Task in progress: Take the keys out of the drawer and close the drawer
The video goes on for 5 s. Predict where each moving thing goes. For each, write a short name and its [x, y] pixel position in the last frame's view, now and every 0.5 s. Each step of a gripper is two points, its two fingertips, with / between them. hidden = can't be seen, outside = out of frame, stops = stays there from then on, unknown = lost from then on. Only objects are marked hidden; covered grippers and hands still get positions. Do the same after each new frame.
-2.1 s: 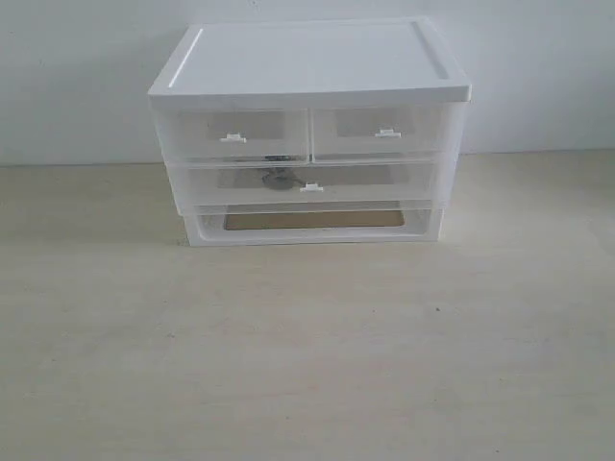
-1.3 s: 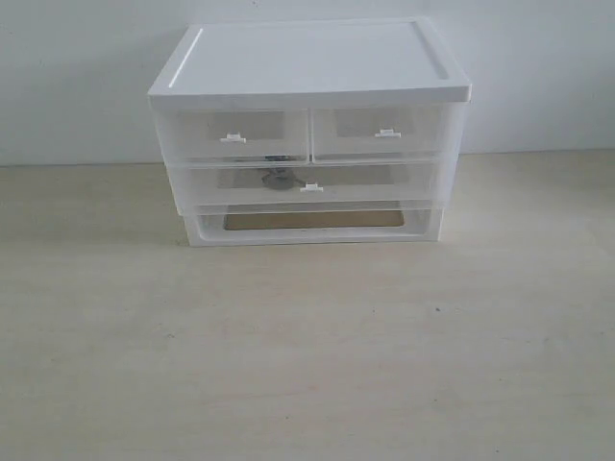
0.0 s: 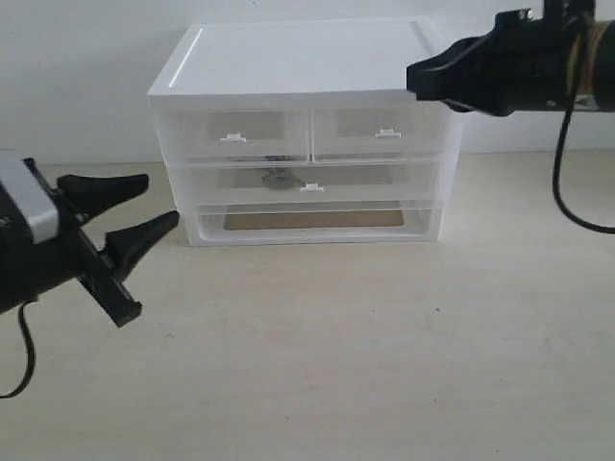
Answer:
bunch of keys with blue fob: [276, 172] [276, 172] [276, 172] [276, 172] [276, 172] [276, 172] [276, 172] [274, 179] [271, 189] stops
wide clear plastic drawer: [310, 177] [310, 177] [310, 177] [310, 177] [310, 177] [310, 177] [310, 177] [310, 185] [310, 197] stops
robot's left gripper: [146, 180]/[175, 216] [277, 173]/[293, 212] [304, 164]/[312, 202] [314, 196]/[314, 229] [311, 177]/[311, 209] [322, 188]/[320, 203] [322, 184]/[322, 189] [330, 199]/[329, 202] [331, 221]/[331, 224] [307, 194]/[309, 201] [302, 201]/[312, 239]
robot's right gripper: [410, 74]/[416, 73] [403, 131]/[404, 131] stops

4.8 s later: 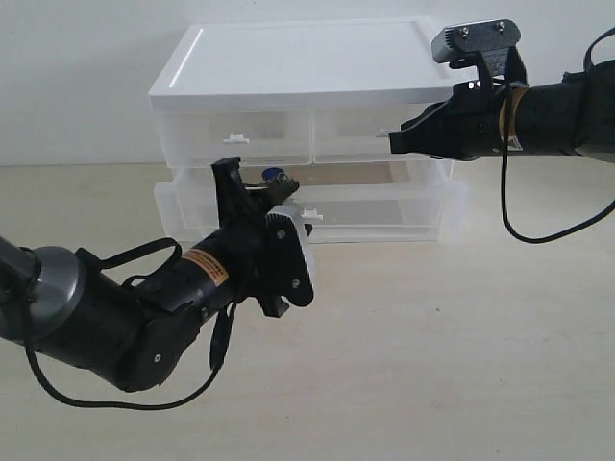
bunch of keys with blue fob: [271, 189] [271, 189] [271, 190] [271, 191] [271, 192] [271, 197] [271, 207] [272, 218] [272, 225] stops
wide clear plastic drawer: [310, 197] [310, 197] [310, 197] [310, 197] [311, 198] [311, 203] [312, 213] [313, 223] [314, 230] stops
robot's left gripper: [296, 188]/[308, 229] [309, 209]/[312, 224] [319, 215]/[321, 225] [300, 163]/[309, 203] [290, 190]/[296, 216] [289, 199]/[291, 206] [296, 218]/[297, 224] [302, 232]/[302, 238] [292, 240]/[292, 246] [279, 218]/[290, 267] [268, 138]/[302, 157]

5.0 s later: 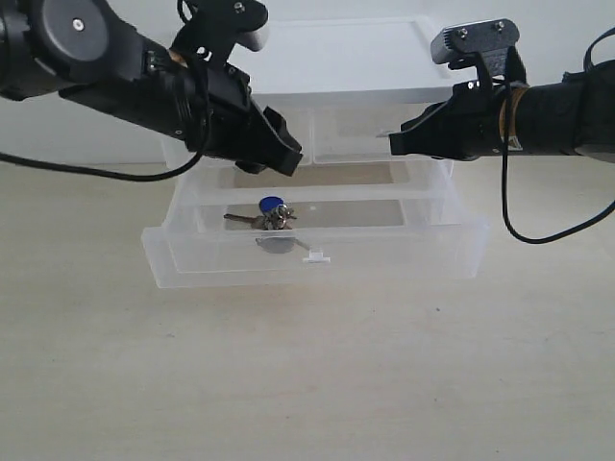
bunch of keys with blue fob: [272, 225] [272, 225] [272, 225] [271, 228] [262, 218] [276, 209] [308, 238] [351, 383] [356, 408] stops
wide clear plastic drawer: [314, 230] [314, 230] [314, 230] [314, 230] [314, 230] [314, 230] [314, 230] [314, 230] [314, 230] [313, 216] [311, 196]
robot's left gripper: [268, 138]/[302, 157] [263, 193]/[300, 212] [267, 211]/[304, 230] [278, 218]/[296, 228] [271, 185]/[275, 187] [295, 145]/[299, 149] [327, 199]/[330, 204] [328, 268]/[330, 272] [324, 275]/[337, 294] [317, 246]/[320, 249] [306, 200]/[308, 202]

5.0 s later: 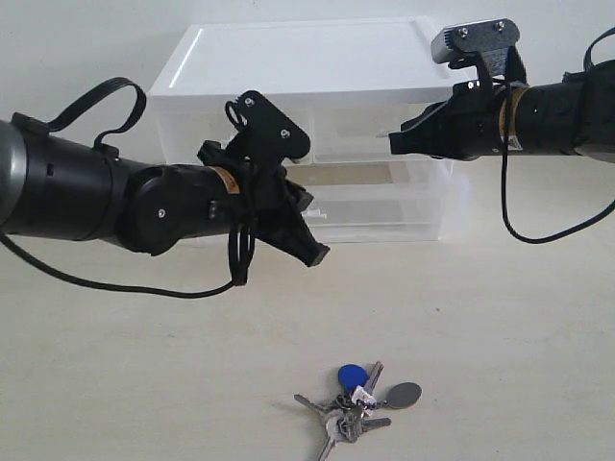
wide clear plastic drawer: [311, 196] [310, 177] stops
robot's left gripper: [306, 200]/[308, 202] [284, 180]/[286, 182] [284, 184]/[287, 186] [267, 189]/[269, 191] [242, 169]/[246, 171] [132, 94]/[136, 96] outside outside stops
robot's right gripper: [405, 131]/[405, 131] [405, 131]/[405, 131] [405, 131]/[405, 131] [405, 131]/[405, 131] [399, 129]/[400, 129] [430, 85]/[431, 84] outside outside outside stops

